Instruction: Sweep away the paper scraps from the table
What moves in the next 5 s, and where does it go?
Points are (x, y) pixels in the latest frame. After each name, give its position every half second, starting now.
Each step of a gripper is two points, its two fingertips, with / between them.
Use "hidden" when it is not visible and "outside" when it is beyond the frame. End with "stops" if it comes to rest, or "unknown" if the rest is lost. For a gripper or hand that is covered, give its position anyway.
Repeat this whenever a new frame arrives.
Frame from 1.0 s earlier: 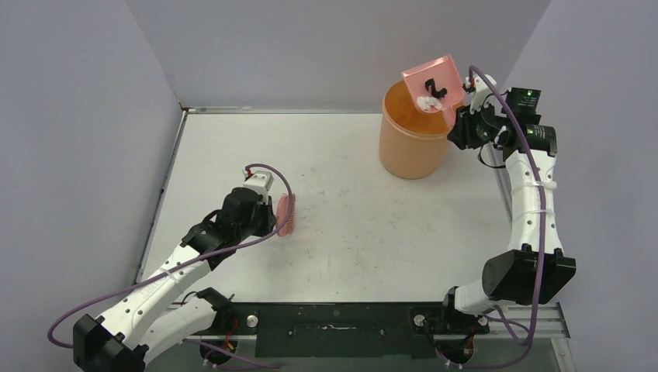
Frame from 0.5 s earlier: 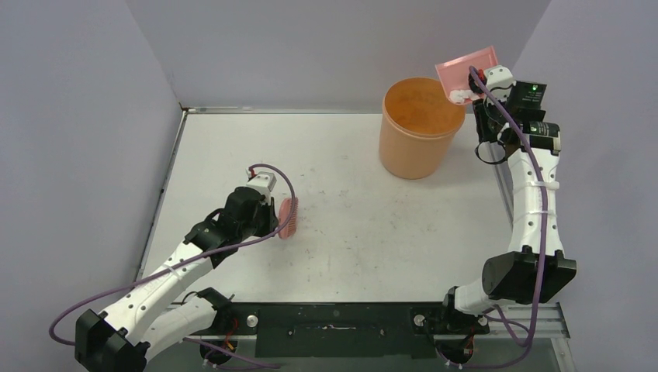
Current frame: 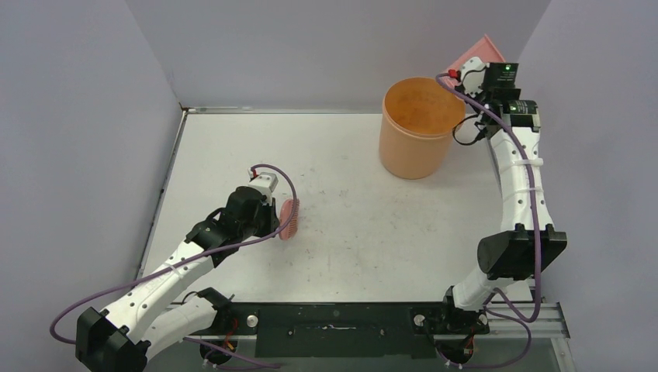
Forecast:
pink dustpan: (476, 67) (468, 77) (466, 83) (466, 84) (459, 67) (390, 161) (391, 241) (377, 230) (367, 239) stops
pink hand brush: (287, 219) (287, 219) (287, 219) (287, 219) (287, 219) (297, 219) (312, 236) (299, 228) (300, 232) stops
robot's left gripper: (276, 221)/(278, 222) (276, 221)/(278, 222) (276, 221)/(278, 222) (276, 221)/(278, 222) (276, 221)/(278, 222) (284, 222)/(286, 222) (298, 235)/(300, 235) (282, 240)/(282, 239) (285, 242)/(288, 239) (276, 240)/(287, 232) (258, 227)/(287, 222)
robot's right gripper: (497, 114)/(507, 107) (490, 121)/(496, 113) (499, 118)/(503, 108) (499, 119)/(503, 109) (494, 111)/(502, 102) (440, 181)/(444, 171) (433, 255)/(434, 246) (417, 248)/(419, 240) (406, 256)/(408, 248) (406, 256)/(411, 234) (396, 219)/(416, 195)

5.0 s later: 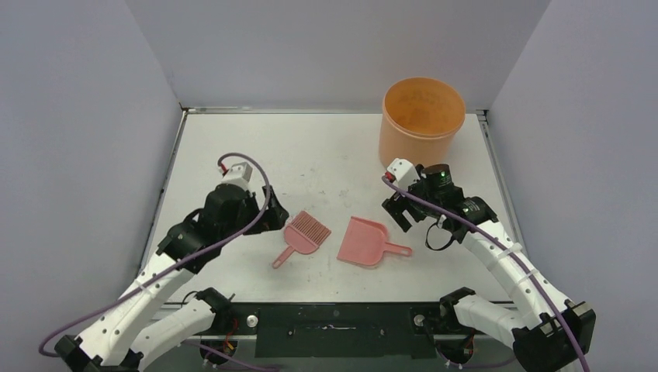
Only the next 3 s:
robot's left gripper: (258, 217)/(288, 214) (234, 206)/(268, 208) (239, 204)/(272, 207) stops
robot's right gripper: (394, 216)/(415, 192) (412, 195)/(442, 189) (418, 186)/(449, 183) (417, 187)/(447, 183) (415, 188)/(445, 182) stops

